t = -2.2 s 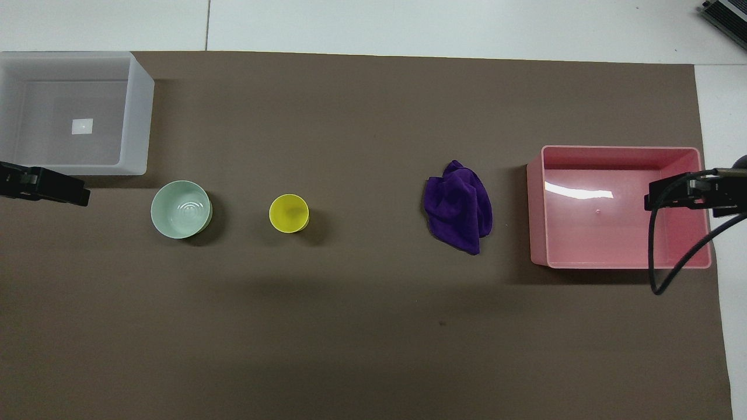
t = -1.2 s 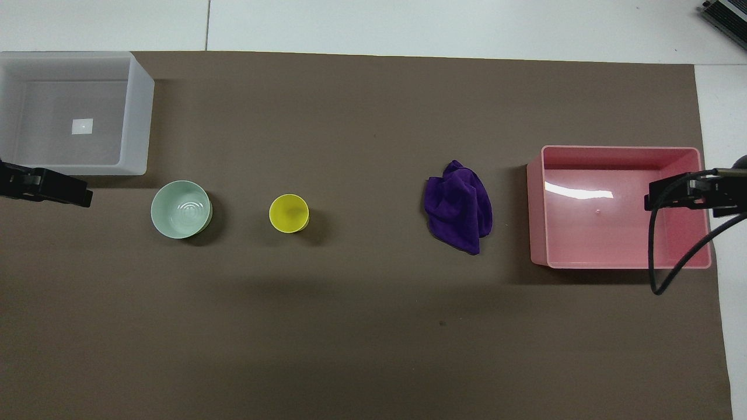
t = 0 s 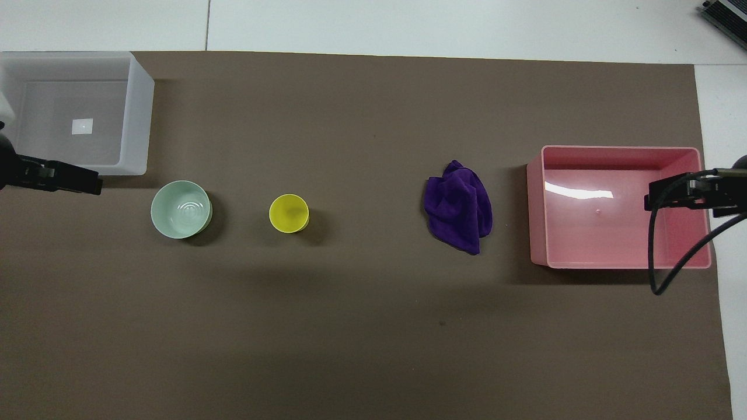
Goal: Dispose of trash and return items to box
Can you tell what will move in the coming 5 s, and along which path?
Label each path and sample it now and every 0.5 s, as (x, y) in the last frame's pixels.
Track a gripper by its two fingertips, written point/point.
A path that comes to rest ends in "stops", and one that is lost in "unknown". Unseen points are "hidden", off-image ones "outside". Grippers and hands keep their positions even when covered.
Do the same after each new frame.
pale green bowl: (181, 210) (181, 210) (181, 210) (181, 210) (181, 210) (179, 200) (156, 160) (103, 112) (49, 89) (33, 111) (46, 115)
purple cloth: (459, 207) (459, 207) (459, 207) (459, 207) (459, 207) (459, 207) (459, 207) (459, 205) (459, 202) (509, 204) (561, 203)
robot's left gripper: (100, 186)/(37, 180) (138, 191)/(85, 186) (167, 209)/(121, 205) (168, 203)/(125, 202) (180, 208)/(146, 208) (167, 207)/(166, 207) (133, 157)/(132, 157) (56, 105)/(55, 105) (27, 102)/(26, 102) (12, 122)/(11, 122) (35, 119)/(34, 119)
robot's right gripper: (715, 209)/(650, 203) (715, 209)/(650, 203) (695, 199)/(632, 194) (619, 179)/(563, 181) (548, 163)/(501, 168) (497, 176)/(456, 184) (480, 186)/(445, 195) (463, 189)/(459, 190) (472, 182)/(470, 182) (522, 185)/(520, 185) (617, 177)/(615, 177)

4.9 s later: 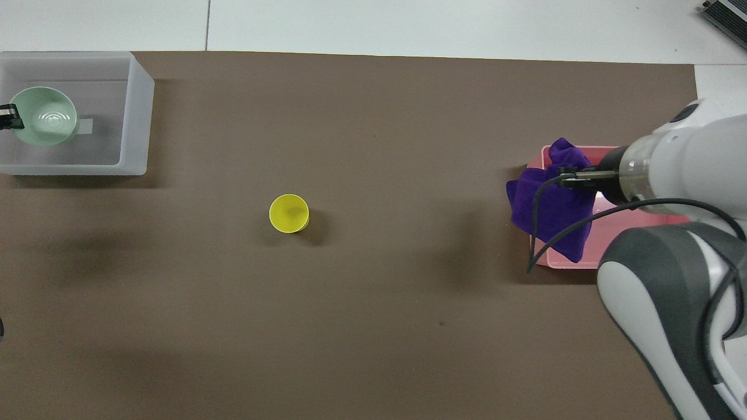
pale green bowl: (44, 116) (60, 111) (74, 114) stops
yellow cup: (289, 213) (289, 213) (289, 213) (289, 213) (289, 213) (289, 213) (289, 213) (289, 213) (289, 213) (284, 206) (255, 174)
purple cloth: (553, 203) (617, 202) (602, 218) (596, 222) stops
robot's left gripper: (33, 120)/(32, 120) (39, 118)/(38, 118) (54, 115)/(42, 118) (64, 111)/(25, 118) (65, 92)/(21, 98) (97, 90)/(50, 92) (220, 133)/(176, 133) (298, 198)/(256, 197) (294, 205)/(256, 204) (280, 205)/(277, 205) (229, 161)/(227, 161)
robot's right gripper: (606, 177)/(604, 177) (652, 190)/(650, 190) (619, 203)/(617, 204) (614, 213)/(598, 213) (642, 200)/(597, 200) (626, 199)/(578, 192) (665, 190)/(607, 182) (727, 194)/(661, 187) outside/(687, 198) (742, 205)/(675, 203) (737, 211)/(671, 209)

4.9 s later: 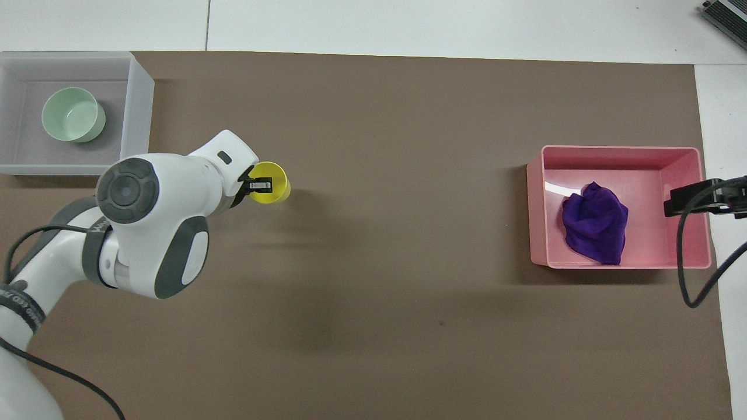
yellow cup: (268, 183) (214, 144) (90, 110) (36, 111) (50, 116) (57, 114) (66, 119) stops
robot's left gripper: (252, 178)/(251, 178) (130, 121)/(128, 122) (36, 113)/(34, 113) (25, 117)/(24, 117) (44, 119)/(43, 119) (55, 121)/(53, 121) (64, 120)/(42, 123) (76, 104)/(29, 103) (125, 145)/(73, 139) (121, 160)/(63, 155) (100, 160)/(38, 154)

